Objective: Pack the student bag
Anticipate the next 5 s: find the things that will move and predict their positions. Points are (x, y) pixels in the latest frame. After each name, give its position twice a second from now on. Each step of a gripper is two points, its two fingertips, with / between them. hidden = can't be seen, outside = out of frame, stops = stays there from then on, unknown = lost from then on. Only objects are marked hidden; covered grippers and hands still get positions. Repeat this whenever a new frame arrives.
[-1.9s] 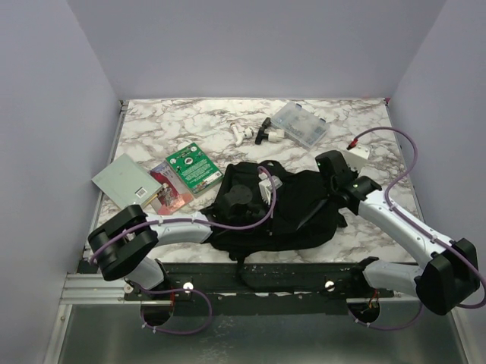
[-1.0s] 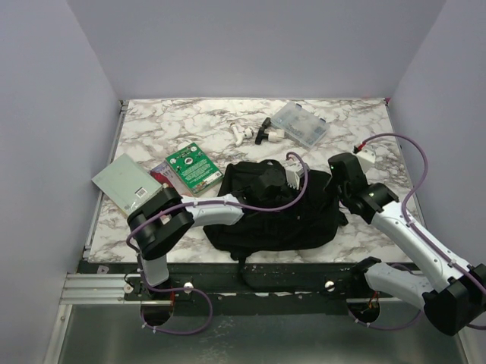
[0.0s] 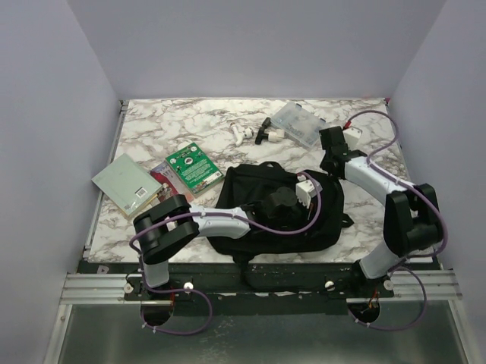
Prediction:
black backpack: (278, 210) (278, 210) (277, 210) (281, 213) (284, 214) (287, 210) (289, 207) (301, 200) (319, 192) (324, 186) (318, 185)
robot's left gripper: (323, 226)/(323, 226) (324, 226)/(324, 226) (324, 226)/(324, 226) (326, 236)/(326, 236) (317, 224)/(317, 224) (309, 220)/(309, 220) (307, 220)/(312, 223) (270, 218)/(286, 225) (273, 218)/(290, 220) (269, 198)/(286, 197) (223, 197)/(242, 195)
robot's right gripper: (332, 166)/(332, 166) (307, 159)/(307, 159) (286, 162)/(286, 162) (306, 146)/(318, 151) (327, 166)/(346, 176) (320, 185)/(339, 196) (318, 182)/(318, 182) (341, 157)/(341, 157) (349, 156)/(350, 156) (336, 144)/(344, 148) (330, 141)/(348, 148)

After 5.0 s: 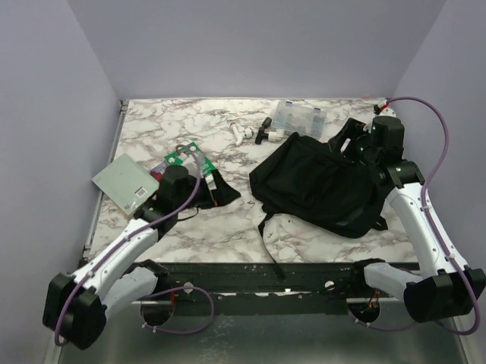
pale gray-green book: (127, 183) (127, 183) (127, 183) (129, 183) (130, 185) (134, 187) (134, 187) (132, 193) (125, 205) stops
robot's left gripper: (222, 196)/(240, 194) (132, 186)/(146, 164) (116, 206)/(122, 181) (128, 217)/(131, 196) (156, 214)/(161, 195) (143, 192)/(156, 171) (124, 144)/(137, 124) (143, 171)/(149, 148) (159, 209)/(168, 186) (108, 219)/(115, 193) (104, 234)/(110, 208)
robot's right gripper: (329, 141)/(348, 148) (277, 148)/(294, 151) (216, 170)/(229, 172) (203, 167)/(214, 170) (199, 173)/(210, 176) (193, 175)/(204, 178) (201, 182)/(214, 184) (202, 182)/(215, 184) (196, 186)/(209, 189) (168, 199)/(181, 197) (156, 200)/(166, 198)

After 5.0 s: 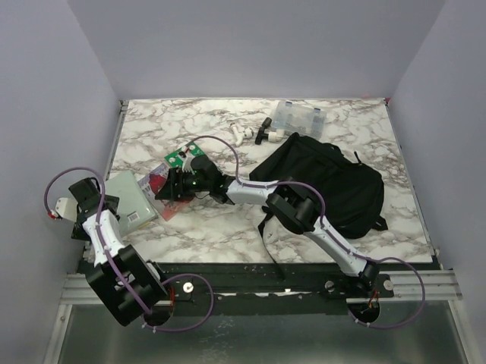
pale gray-green book: (123, 204) (125, 203) (137, 200) (159, 201) (173, 201) (175, 201) (210, 179) (231, 164) (229, 163) (227, 162) (225, 162)
red illustrated book: (166, 192) (165, 192) (173, 190) (185, 186) (192, 184) stops
dark green book: (193, 167) (193, 166) (196, 164) (202, 159) (206, 155) stops
robot's left gripper: (104, 234)/(110, 208) (113, 234)/(118, 209) (129, 229)/(134, 208) (152, 227)/(158, 208) (159, 229)/(165, 208) (161, 231)/(167, 209) (161, 200)/(173, 182) (204, 187)/(211, 179) (209, 178)/(211, 172) (193, 174)/(197, 164) (205, 173)/(208, 161)
robot's right gripper: (156, 200)/(166, 198) (148, 205)/(157, 203) (161, 210)/(168, 208) (184, 214)/(193, 214) (188, 217)/(198, 219) (195, 218)/(196, 218) (232, 196)/(233, 196) (259, 184)/(259, 185) (259, 183)/(259, 184) (259, 181)/(259, 182) (259, 179)/(259, 180)

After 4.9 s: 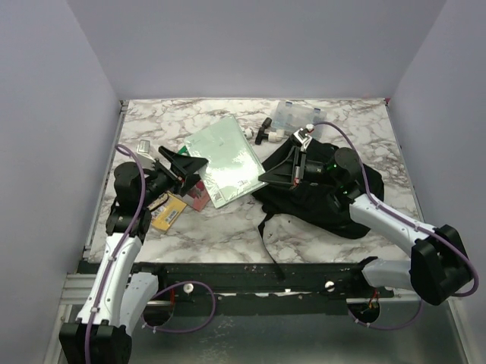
black backpack: (318, 185) (318, 185) (318, 185) (318, 185) (318, 185) (318, 185) (318, 185) (318, 185) (318, 185) (316, 192) (313, 195)
pale gray-green book: (226, 162) (221, 162) (215, 159) (213, 156) (256, 147) (339, 141) (389, 153) (439, 165) (435, 179) (385, 195) (357, 195)
robot's left gripper: (202, 174)/(207, 160) (205, 163)/(205, 163) (197, 164)/(196, 163) (194, 160)/(193, 159) (216, 172)/(215, 167) (279, 183)/(293, 183) (346, 192)/(364, 208) (353, 199)/(372, 213) (353, 202)/(355, 203) (335, 175)/(335, 175) (336, 169)/(336, 169)
robot's right gripper: (259, 179)/(259, 180) (258, 177)/(258, 179) (227, 179)/(226, 188) (223, 167)/(223, 171) (261, 145)/(263, 148) (346, 142)/(350, 144) (436, 147)/(442, 152) (462, 162)/(467, 167) (440, 174)/(445, 178) (393, 189)/(398, 192) (349, 188)/(353, 191)

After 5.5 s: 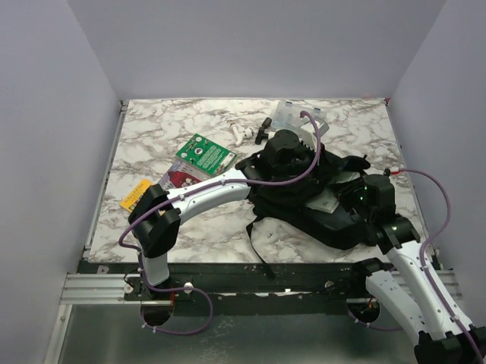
black backpack: (310, 196) (305, 196) (303, 196) (299, 196) stops
pale gray-green book: (335, 192) (327, 188) (321, 197) (315, 198) (317, 198) (316, 198) (315, 199) (315, 199) hidden hidden hidden
robot's left gripper: (339, 171)/(339, 171) (337, 172)/(337, 172) (334, 171)/(334, 171) (334, 175)/(334, 175) (335, 178)/(335, 178) (335, 179)/(335, 179) (338, 180)/(338, 180) (336, 183)/(336, 183) (314, 200)/(324, 204) (230, 186)/(247, 190) (189, 209)/(202, 192)
robot's right gripper: (332, 186)/(334, 189) (323, 183)/(323, 186) (315, 190)/(322, 201) (312, 200)/(313, 201) (316, 194)/(322, 200) (320, 198)/(329, 207) (315, 191)/(322, 200) (364, 172)/(377, 185) (344, 144)/(359, 152) (252, 164)/(266, 163) (210, 181)/(224, 179)

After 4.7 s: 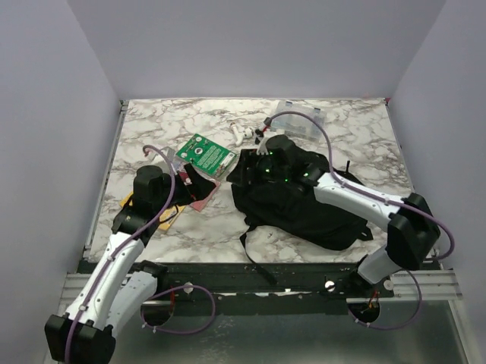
red illustrated book: (188, 185) (188, 185) (189, 185) (190, 185) (192, 186) (196, 187) (200, 188) (204, 190) (207, 191) (207, 185) (207, 178)
robot's left gripper: (196, 190)/(215, 185) (188, 205)/(200, 188) (189, 211)/(199, 196) (192, 209)/(199, 198) (195, 207)/(201, 195) (191, 202)/(200, 188) (173, 211)/(181, 189) (193, 223)/(190, 199) (200, 209)/(195, 194) (198, 196)/(198, 195) (200, 179)/(200, 179)
robot's right gripper: (228, 178)/(242, 176) (206, 179)/(220, 178) (215, 177)/(225, 179) (214, 182)/(222, 183) (215, 184)/(217, 184) (217, 183)/(217, 183) (217, 179)/(217, 179) (221, 180)/(221, 180) (223, 181)/(223, 181) (226, 180)/(226, 180) (240, 182)/(253, 180)

